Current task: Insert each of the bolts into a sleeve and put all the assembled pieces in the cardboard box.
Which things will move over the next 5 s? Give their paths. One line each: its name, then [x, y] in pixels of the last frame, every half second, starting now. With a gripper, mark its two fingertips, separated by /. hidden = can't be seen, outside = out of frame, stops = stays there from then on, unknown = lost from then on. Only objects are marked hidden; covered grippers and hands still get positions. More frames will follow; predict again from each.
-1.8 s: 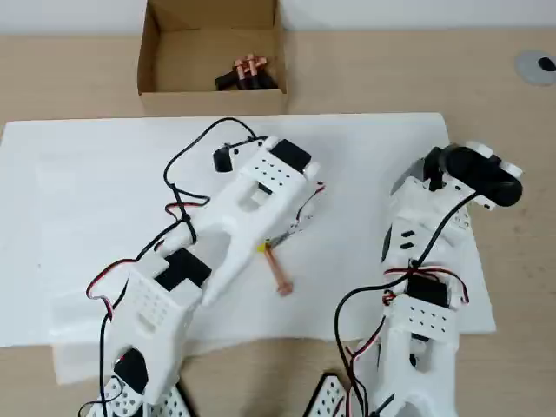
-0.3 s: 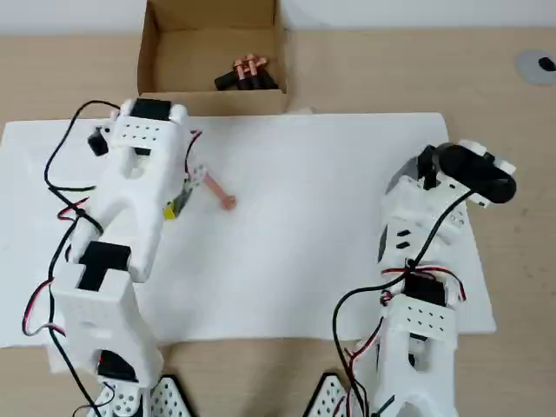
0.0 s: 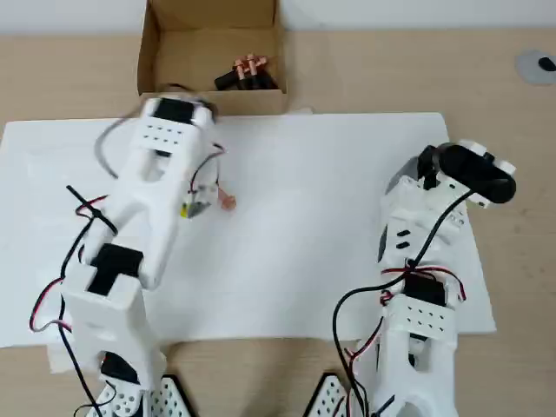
copper-colored bolt: [217, 189] [217, 189] [217, 189] [221, 187] [225, 185] [227, 182] [208, 182] [182, 214] [190, 229] stops
thin white paper sheet: [182, 241] [182, 241] [182, 241] [185, 242] [188, 243] [189, 243] [175, 249] [162, 253] [172, 252] [181, 248] [181, 249]
left gripper: [176, 192]/[183, 215] [177, 165]/[180, 183] [207, 175]/[210, 198] [212, 175]/[216, 196] [218, 176]/[222, 193] [222, 175]/[225, 191] [214, 169]/[220, 178] [188, 198]/[202, 204] [193, 212]/[213, 220] [203, 202]/[233, 209] [196, 199]/[220, 201]

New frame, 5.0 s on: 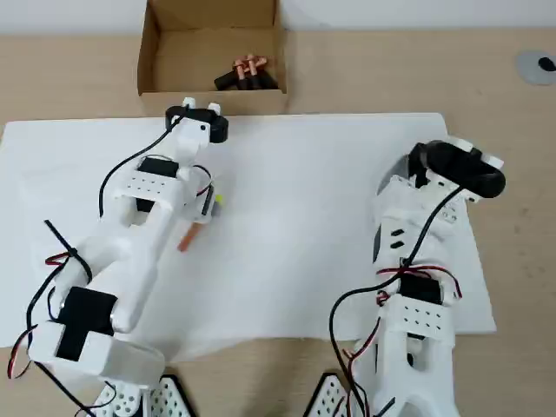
copper-colored bolt: [195, 229] [195, 230] [201, 210] [206, 189] [193, 195] [183, 189] [184, 187] [185, 186] [191, 182] [209, 181] [226, 191]
black sleeve: [419, 164] [419, 164] hidden hidden [267, 197] [246, 208] [230, 215] [226, 215] [227, 208] [235, 200] [238, 204]
left gripper: [196, 199]/[220, 201] [208, 203]/[228, 210] [204, 185]/[222, 186] [200, 167]/[215, 162] [179, 177]/[193, 175] [166, 177]/[181, 175] [166, 177]/[181, 173] [164, 177]/[180, 171] [168, 174]/[184, 168] [188, 175]/[205, 171] [212, 183]/[228, 186]
right gripper: [407, 155]/[425, 158] [407, 155]/[425, 158] [343, 170]/[360, 168] [280, 184]/[295, 178] [266, 200]/[281, 193] [240, 215]/[255, 207] [223, 220]/[238, 211] [218, 217]/[234, 207] [218, 210]/[234, 198] [225, 201]/[240, 189] [227, 204]/[242, 192]

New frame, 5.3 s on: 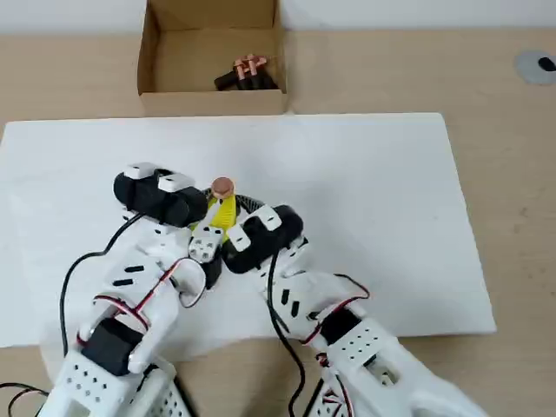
copper-colored bolt: [228, 196] [230, 202] [228, 206] [232, 206] [273, 163] hidden hidden hidden hidden [271, 68] [272, 67]
black sleeve: [235, 208] [233, 209] [232, 211] [235, 210] [275, 169] hidden hidden hidden hidden [273, 79] [273, 79]
left gripper: [216, 189]/[232, 193] [213, 199]/[245, 218] [210, 189]/[237, 196] [189, 179]/[223, 183] [132, 175]/[162, 160] [150, 214]/[172, 202] [153, 225]/[173, 213] [163, 234]/[179, 225] [173, 242]/[185, 237] [182, 251]/[191, 249] [172, 251]/[181, 249]
right gripper: [225, 208]/[241, 195] [223, 208]/[241, 195] [222, 211]/[240, 198] [224, 209]/[240, 195] [261, 166]/[281, 155] [255, 66]/[273, 60] [252, 63]/[269, 57] [264, 69]/[283, 65] [276, 75]/[297, 72] [288, 81]/[310, 79] [340, 153]/[362, 151]

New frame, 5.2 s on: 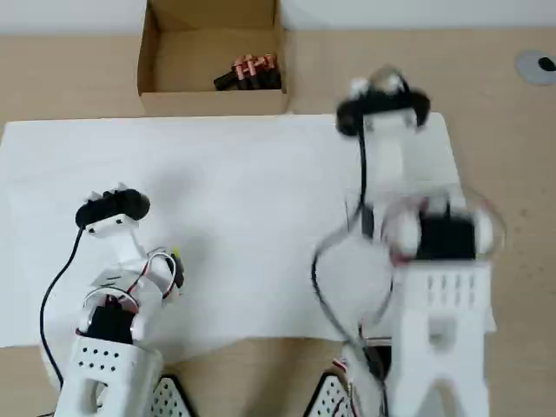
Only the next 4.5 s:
right gripper: [361, 182]/[382, 180] [349, 238]/[361, 236] [351, 252]/[361, 250] stops

